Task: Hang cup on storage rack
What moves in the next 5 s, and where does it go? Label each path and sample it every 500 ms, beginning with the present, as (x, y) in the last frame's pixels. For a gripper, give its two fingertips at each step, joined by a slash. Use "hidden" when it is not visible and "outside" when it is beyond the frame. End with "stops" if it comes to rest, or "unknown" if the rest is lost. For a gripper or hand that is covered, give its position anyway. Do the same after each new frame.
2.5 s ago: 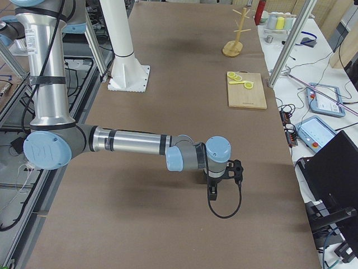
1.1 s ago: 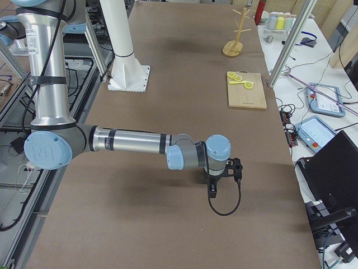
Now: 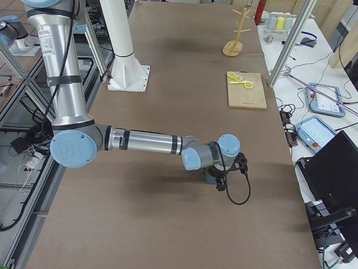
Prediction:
dark teal cup: (211, 175) (214, 173) (216, 171) (220, 154) (222, 128) (211, 109) (200, 90) (191, 75) stops
robot's left gripper: outside/(210, 3) outside/(211, 3) outside/(210, 3) outside/(210, 3) outside/(208, 4) (207, 1)/(207, 5) (208, 0)/(209, 4) (209, 0)/(210, 4) (209, 0)/(210, 4) (210, 2)/(211, 5) (213, 7)/(211, 10)
robot's right gripper: (215, 170)/(218, 188) (214, 175)/(219, 192) (219, 176)/(221, 181) (226, 167)/(226, 168) (227, 129)/(227, 130) (214, 91)/(214, 92) (198, 78)/(198, 79) (189, 79)/(189, 79) (187, 79)/(187, 80) (188, 75)/(188, 79) (196, 67)/(196, 78)

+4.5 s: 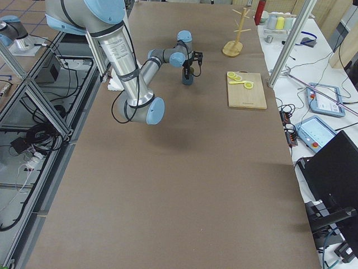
robot's left gripper: (210, 2)/(211, 5) (213, 7)/(211, 10) (214, 15)/(208, 17) (214, 26)/(206, 27) (207, 42)/(197, 42) (204, 53)/(193, 51) (200, 56)/(189, 55) (198, 61)/(186, 60) (197, 62)/(185, 62) (195, 65)/(184, 65) (191, 69)/(181, 67)
robot's right gripper: (188, 75)/(188, 79) (196, 67)/(196, 78) (205, 77)/(204, 88) (211, 96)/(210, 108) (211, 122)/(210, 136) (204, 142)/(204, 159) (201, 152)/(200, 169) (200, 154)/(200, 172) (200, 156)/(199, 174) (199, 164)/(199, 183) (197, 167)/(196, 186)

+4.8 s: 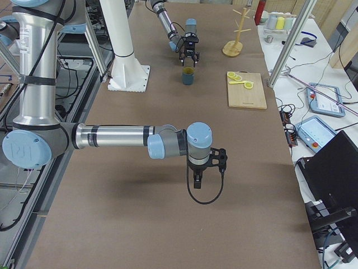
dark teal cup: (188, 76) (188, 76) (188, 76) (188, 76) (193, 72) (204, 63) (215, 55) (225, 43) (235, 30) (242, 25) (248, 21)
robot's left gripper: (192, 68)/(182, 67) (191, 70)/(181, 69) (190, 71)/(183, 70) (189, 71)/(185, 71) (188, 71)/(186, 70) (194, 66)/(192, 66) (209, 53)/(208, 53) (218, 42)/(217, 40) (226, 29)/(227, 27) (234, 22)/(236, 20) (239, 21)/(241, 19)
robot's right gripper: (198, 166)/(198, 185) (196, 167)/(195, 187) (195, 168)/(194, 187) (196, 167)/(194, 186) (196, 165)/(195, 184) (197, 164)/(197, 183) (199, 161)/(198, 180) (200, 160)/(200, 179) (199, 159)/(200, 178) (199, 157)/(201, 175) (200, 154)/(202, 172)

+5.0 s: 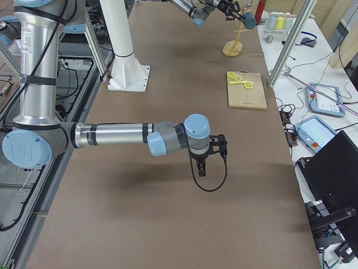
robot's left gripper: (239, 21)/(241, 18) (241, 19)/(242, 16) (242, 17)/(243, 15) (240, 17)/(241, 14) (238, 17)/(239, 15) (237, 18)/(239, 15) (232, 19)/(239, 7) (224, 13)/(229, 2) (221, 10)/(223, 5) (221, 1)/(221, 5) outside/(215, 4)

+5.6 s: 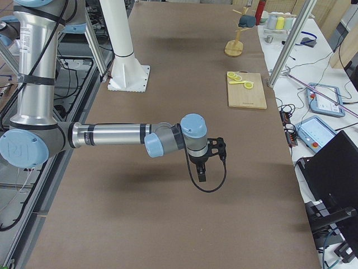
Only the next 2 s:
robot's left gripper: outside outside outside outside outside/(195, 1)
robot's right gripper: (200, 161)/(203, 179) (197, 165)/(200, 183) (194, 172)/(197, 191) stops

